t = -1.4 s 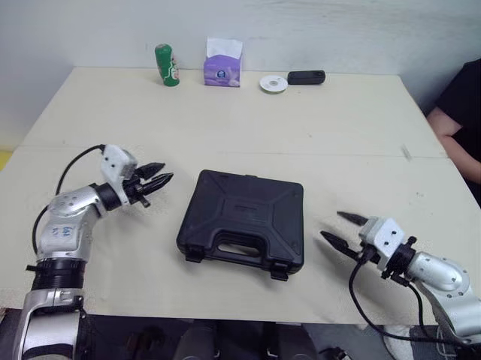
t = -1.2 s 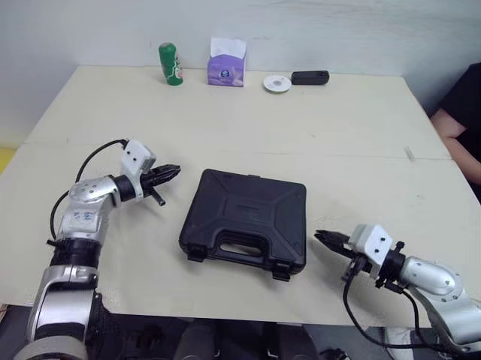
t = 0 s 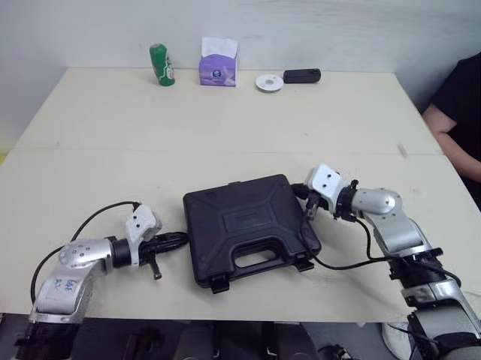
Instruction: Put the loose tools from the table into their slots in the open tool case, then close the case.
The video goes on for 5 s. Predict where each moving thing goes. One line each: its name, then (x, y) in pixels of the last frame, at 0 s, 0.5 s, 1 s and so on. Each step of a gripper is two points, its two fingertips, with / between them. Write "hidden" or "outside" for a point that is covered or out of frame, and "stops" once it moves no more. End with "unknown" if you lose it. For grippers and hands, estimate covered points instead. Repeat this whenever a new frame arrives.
black plastic tool case: (250, 229) (254, 229) (256, 229) (254, 226) (251, 219) (254, 215) (256, 215) (256, 216) (256, 217) (254, 218) (251, 218)
left gripper: (189, 239)/(188, 236) (173, 207)/(172, 204) (188, 183)/(188, 180) (204, 190)/(203, 187) (196, 205)/(195, 201) (193, 189)/(192, 186) (225, 180)/(224, 177) (277, 189)/(277, 186) (309, 195)/(309, 192) (307, 198)/(307, 195) (304, 198)/(304, 195)
right gripper: (288, 189)/(289, 185) (317, 212)/(318, 208) (319, 262)/(320, 258) (304, 265)/(306, 261) (303, 228)/(305, 224) (311, 213)/(313, 209) (317, 216)/(319, 213) (319, 220)/(321, 217) (319, 219)/(320, 216) (315, 213)/(318, 210) (312, 211)/(314, 208)

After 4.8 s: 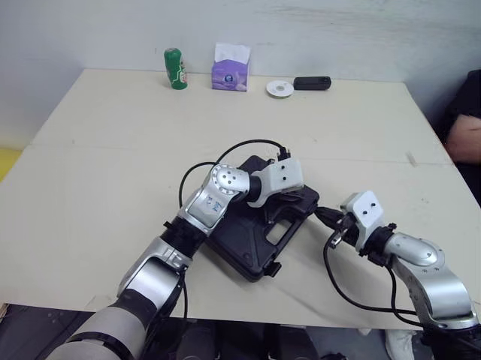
left gripper: (304, 198)/(304, 195) (302, 198)/(302, 195) (300, 199)/(300, 196) (299, 200)/(299, 196) (292, 212)/(292, 208) (282, 232)/(282, 228) (271, 251)/(271, 247) (268, 255)/(268, 251) stops
right gripper: (314, 211)/(316, 209) (309, 211)/(311, 208) (304, 211)/(306, 208) (313, 225)/(315, 222) (312, 245)/(313, 242) (296, 263)/(298, 259) (281, 281)/(282, 277) (274, 281)/(275, 277) (269, 276)/(269, 272) (263, 272)/(264, 268) (267, 267)/(268, 262)

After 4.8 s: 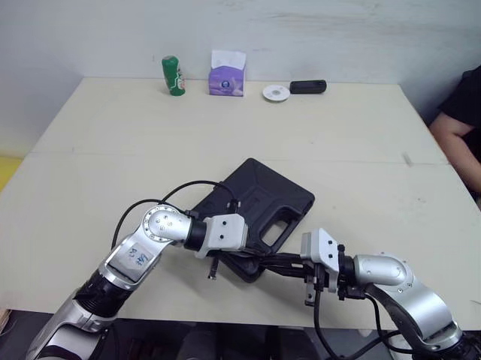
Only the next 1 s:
left gripper: (265, 254)/(265, 251) (264, 254)/(264, 251) (183, 230)/(171, 199)
right gripper: (259, 263)/(259, 259) (280, 272)/(280, 266) (352, 241)/(365, 202)

